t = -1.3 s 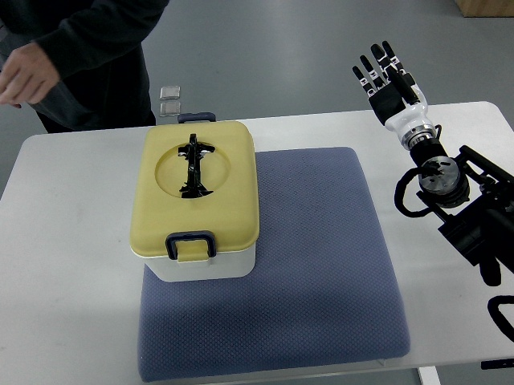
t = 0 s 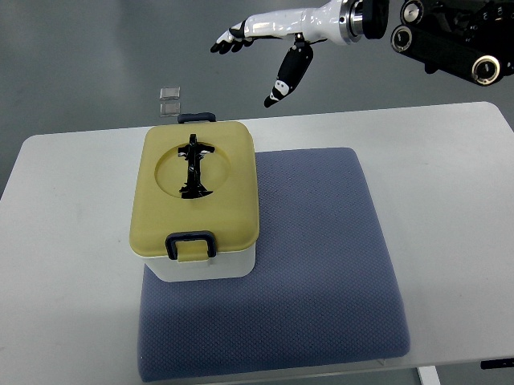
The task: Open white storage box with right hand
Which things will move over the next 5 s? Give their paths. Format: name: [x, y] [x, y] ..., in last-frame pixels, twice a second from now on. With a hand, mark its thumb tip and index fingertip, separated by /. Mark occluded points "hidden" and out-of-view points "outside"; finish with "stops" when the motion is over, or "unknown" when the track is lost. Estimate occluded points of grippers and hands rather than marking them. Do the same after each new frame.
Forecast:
yellow box lid with black handle: [195, 188] [195, 188] [195, 188] [196, 190] [192, 183] [230, 126] [288, 73] [364, 92] [372, 139] [359, 164] [334, 180]
right white and black robot hand: [267, 104]/[214, 50] [246, 132]/[184, 90] [225, 159]/[154, 130] [210, 167]/[176, 159] [200, 142]/[175, 146] [243, 78]/[222, 82] [306, 27]/[288, 28] [383, 64]/[364, 59] [391, 120]/[376, 110] [372, 150]/[359, 138] [345, 168]/[331, 155]

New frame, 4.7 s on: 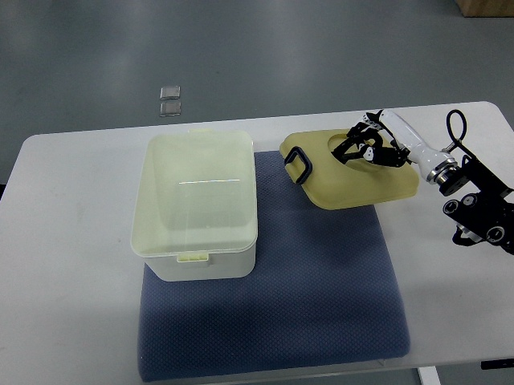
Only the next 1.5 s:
yellow box lid with black handle: [350, 168] [323, 188] stops
right white and black robot hand: [364, 154]/[351, 142] [333, 176]/[318, 164] [325, 184]/[311, 135] [358, 136]/[365, 72]

